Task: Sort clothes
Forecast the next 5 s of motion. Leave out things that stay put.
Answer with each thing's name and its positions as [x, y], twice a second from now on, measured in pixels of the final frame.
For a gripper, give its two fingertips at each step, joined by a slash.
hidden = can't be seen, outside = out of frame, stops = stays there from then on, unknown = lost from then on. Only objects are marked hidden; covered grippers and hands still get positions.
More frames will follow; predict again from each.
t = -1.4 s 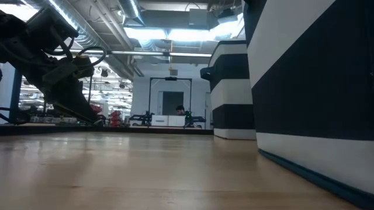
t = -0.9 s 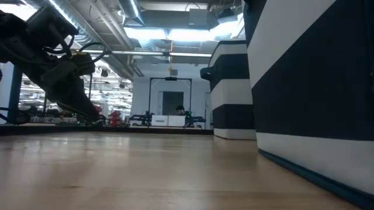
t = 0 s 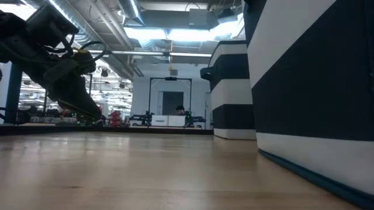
robot's left gripper: [100, 116]/[100, 114] [100, 116]/[100, 114] [100, 116]/[101, 114] [118, 79]/[117, 76] [107, 57]/[105, 53] [101, 55]/[99, 50] stops
robot's right gripper: [285, 5]/[275, 18] [304, 13]/[296, 24] [302, 21]/[294, 32] [304, 9]/[296, 21] stops

